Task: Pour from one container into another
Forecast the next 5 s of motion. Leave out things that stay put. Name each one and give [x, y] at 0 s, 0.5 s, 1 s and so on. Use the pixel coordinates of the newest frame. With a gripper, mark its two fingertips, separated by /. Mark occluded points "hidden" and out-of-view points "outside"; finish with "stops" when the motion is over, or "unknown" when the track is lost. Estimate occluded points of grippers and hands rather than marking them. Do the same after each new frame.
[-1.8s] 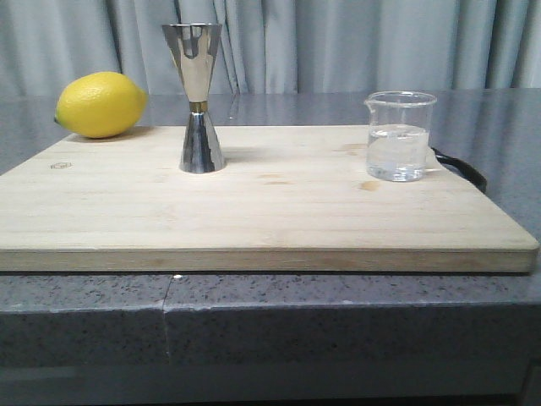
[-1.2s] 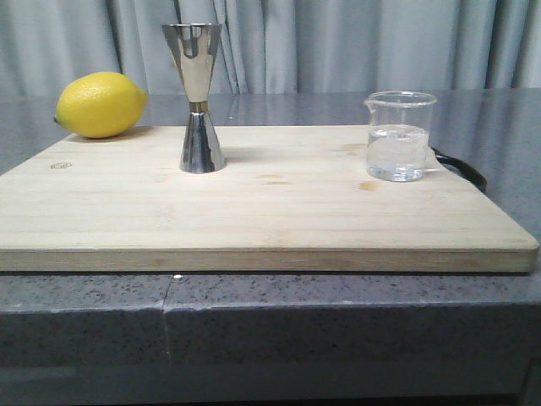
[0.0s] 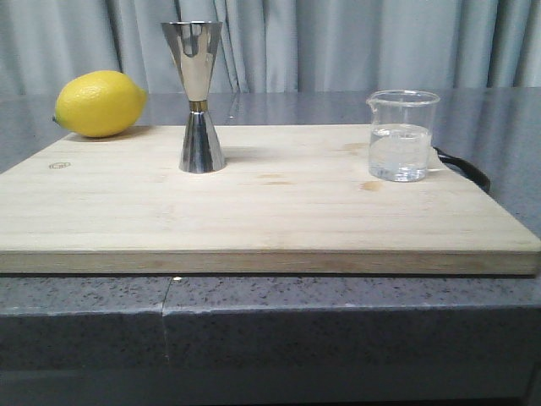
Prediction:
steel jigger: [197, 98] [197, 98] [197, 98] [197, 98] [197, 98] [200, 98] [205, 98] [204, 53] [202, 59] stops
robot's left gripper: outside outside outside/[52, 24] [122, 91]/[179, 95] [172, 111]/[227, 112] [213, 114]/[251, 114] [225, 114]/[239, 114] [219, 60]/[233, 59] [220, 70]/[233, 68] stops
robot's right gripper: outside outside [518, 51]/outside [508, 123]/outside [499, 112]/outside [499, 111]/outside [495, 111]/outside [423, 137]/[489, 125] [382, 125]/[444, 112] [354, 127]/[412, 116] [353, 128]/[389, 119]

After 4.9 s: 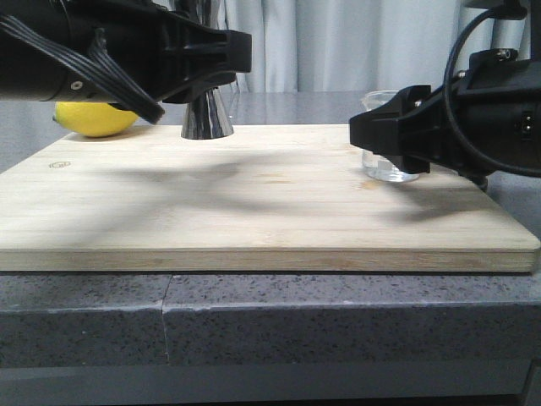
steel jigger: [203, 59] [206, 52] [207, 48] [213, 52] [223, 55] [229, 55] [245, 56] [245, 61] stops
small glass beaker: [393, 136] [381, 119] [359, 71] [336, 14] hidden hidden hidden hidden hidden hidden hidden
robot's left gripper: [220, 70]/[234, 69] [220, 70]/[234, 69] [227, 55]/[241, 53] [228, 65]/[242, 63] [246, 67]/[261, 65] [259, 66]/[274, 64] [271, 67]/[286, 65] [272, 73]/[287, 72] stops
robot's right gripper: [354, 127]/[392, 119] [353, 130]/[389, 120] [319, 71]/[353, 58] outside outside outside outside outside outside outside outside

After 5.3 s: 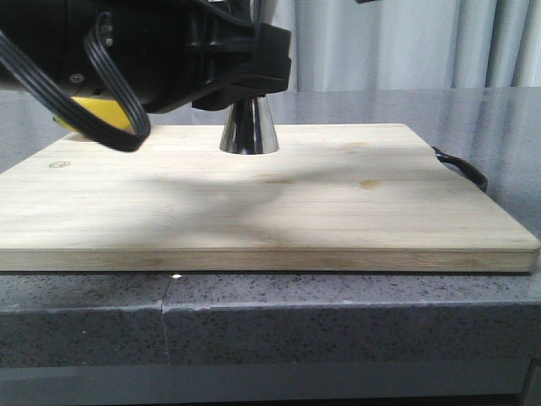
small glass beaker: hidden hidden hidden hidden hidden hidden hidden hidden [400, 7] [392, 29] [379, 66]
robot's right gripper: outside outside outside outside outside outside outside outside outside [346, 75]/[379, 67] [329, 99]/[359, 90]

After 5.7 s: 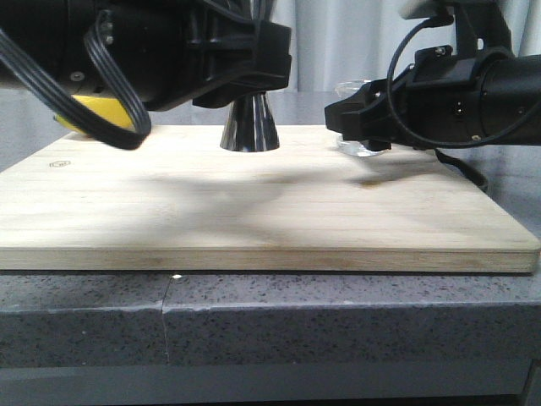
steel jigger: [245, 59] [245, 59] [245, 59] [215, 59] [168, 77] [135, 108] [125, 113] [126, 112] [128, 113] stops
robot's left gripper: [273, 71]/[287, 70] [273, 71]/[287, 70] [273, 71]/[287, 70] [245, 69]/[258, 68] [193, 99]/[205, 100] [160, 123]/[172, 124] [151, 124]/[163, 125] [150, 120]/[165, 121] [150, 118]/[166, 118] [143, 117]/[174, 119] [133, 117]/[181, 118]
robot's right gripper: [329, 117]/[358, 106] [328, 120]/[360, 110] [325, 102]/[379, 87] outside outside outside outside outside outside outside outside

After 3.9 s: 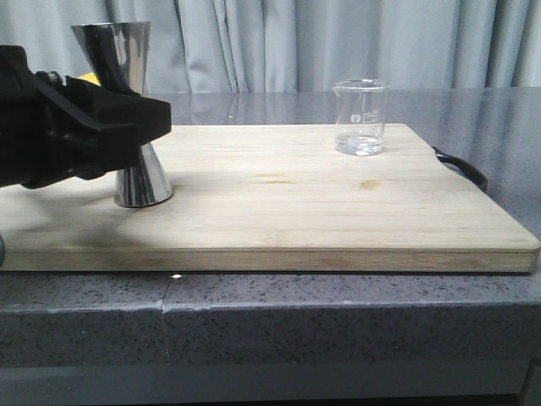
robot's left gripper: [149, 118]/[166, 118] [144, 117]/[173, 119] [136, 117]/[181, 119] [117, 118]/[167, 119] [56, 101]/[101, 93] outside outside outside outside outside outside

